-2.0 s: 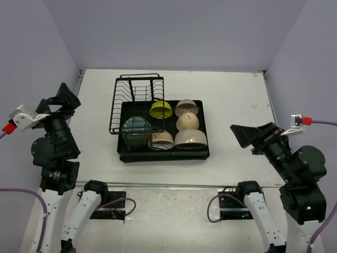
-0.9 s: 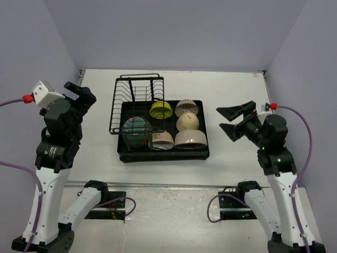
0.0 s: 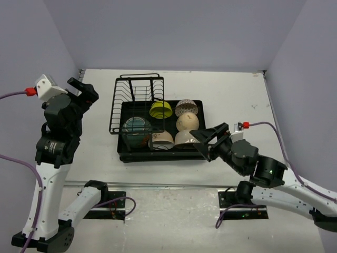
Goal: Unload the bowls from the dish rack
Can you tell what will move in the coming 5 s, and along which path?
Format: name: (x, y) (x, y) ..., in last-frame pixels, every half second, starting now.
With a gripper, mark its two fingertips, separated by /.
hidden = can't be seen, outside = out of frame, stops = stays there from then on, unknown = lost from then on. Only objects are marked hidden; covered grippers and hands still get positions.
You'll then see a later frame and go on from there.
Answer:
robot's left gripper: (73, 99)/(90, 85) (78, 99)/(94, 85) (83, 108)/(99, 95) (88, 106)/(102, 93) (92, 104)/(105, 91) (92, 105)/(105, 91) stops
robot's right gripper: (191, 131)/(194, 143) (184, 146)/(190, 157) (193, 145)/(197, 155) (185, 150)/(198, 154) (196, 149)/(206, 154) (193, 153)/(201, 159) (191, 148)/(198, 155) (190, 140)/(197, 148) (190, 137)/(197, 146) (187, 135)/(194, 145) (184, 133)/(191, 142)

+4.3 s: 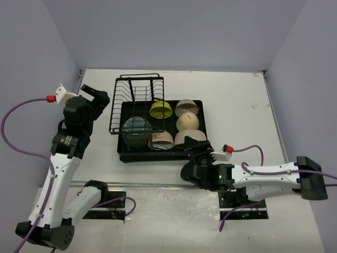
large beige bowl: (191, 140) (191, 140) (191, 140) (190, 139) (189, 137) (189, 139) (190, 139) (194, 130) (220, 123) (254, 120) (264, 115)
round cream bowl: (187, 123) (187, 123) (187, 123) (187, 123) (187, 123) (188, 124) (189, 127) (191, 130) stops
robot's left gripper: (93, 107)/(105, 92) (93, 107)/(105, 92) (95, 106)/(107, 92) (95, 106)/(108, 92) (97, 108)/(109, 94) (98, 111)/(110, 97) (100, 113)/(111, 99) (100, 114)/(111, 100) (98, 110)/(110, 96) (90, 103)/(104, 89) (88, 102)/(103, 88)
robot's right gripper: (187, 136)/(194, 146) (186, 135)/(193, 145) (183, 130)/(189, 139) (184, 133)/(186, 135) (185, 132)/(185, 133) (186, 133)/(186, 133) (188, 132)/(188, 133) (188, 128)/(189, 128) (213, 93)/(213, 93) (245, 108)/(246, 108) (254, 106)/(254, 106)

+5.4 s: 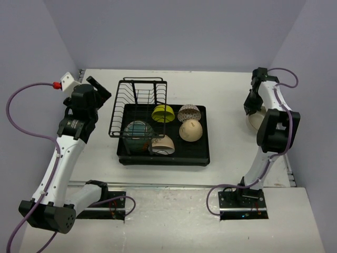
robot's right gripper: (249, 115)/(250, 115) (250, 115)/(251, 115) (248, 113)/(253, 115) (227, 75)/(238, 82) (186, 87)/(188, 98) (195, 100)/(195, 110) (192, 104)/(193, 113) (191, 105)/(191, 114) (189, 101)/(189, 108) (189, 102)/(189, 107) (189, 107)/(189, 108)

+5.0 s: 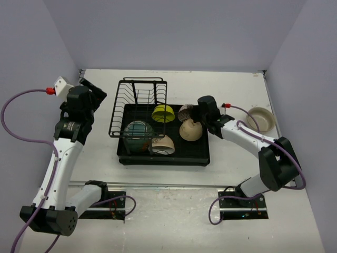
brown patterned bowl: (189, 113) (189, 113) (190, 113) (190, 114) (189, 113) (187, 110) (187, 107) (197, 97) (228, 93) (254, 105) (261, 113)
robot's left gripper: (86, 105)/(99, 89) (86, 105)/(98, 89) (86, 109)/(99, 94) (88, 111)/(100, 96) (90, 115)/(102, 100) (90, 115)/(101, 100) (87, 116)/(99, 100) (77, 105)/(90, 88) (81, 101)/(94, 85) (86, 98)/(99, 83) (88, 98)/(101, 83)
robot's right gripper: (189, 107)/(189, 108) (188, 107)/(188, 107) (189, 110)/(189, 110) (189, 111)/(189, 111) (185, 107)/(185, 108) (183, 107)/(183, 107) (184, 106)/(184, 106) (191, 95)/(191, 95) (226, 84)/(226, 84) (246, 99)/(246, 99) (255, 104)/(255, 104)

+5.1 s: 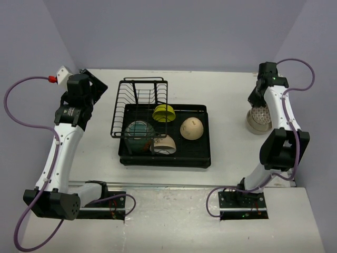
robot's left gripper: (88, 98)/(101, 83) (88, 98)/(102, 84) (87, 99)/(100, 84) (86, 98)/(100, 83) (86, 98)/(99, 83) (85, 99)/(98, 84) (84, 102)/(97, 86) (82, 104)/(95, 89) stops
robot's right gripper: (254, 106)/(254, 106) (254, 113)/(254, 113) (254, 111)/(254, 111) (252, 114)/(252, 114) (250, 115)/(251, 116) (250, 106)/(256, 109) (229, 78)/(237, 87) (186, 91)/(186, 103) (176, 111)/(176, 121) (171, 110)/(171, 118) (165, 105)/(165, 112)

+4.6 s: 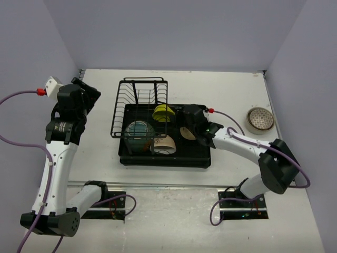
yellow-green bowl: (164, 113) (164, 113) (164, 113) (164, 113) (163, 113) (163, 113) (164, 112) (166, 111) (169, 110) (172, 108) (175, 107)
robot's right gripper: (169, 106)/(169, 114) (165, 105)/(165, 113) (166, 107)/(166, 115) (165, 111)/(166, 116) (167, 108)/(167, 110) (167, 107)/(167, 107) (166, 107)/(166, 107) (169, 109)/(169, 109) (169, 109)/(169, 109) (171, 101)/(171, 101) (176, 100)/(176, 100)

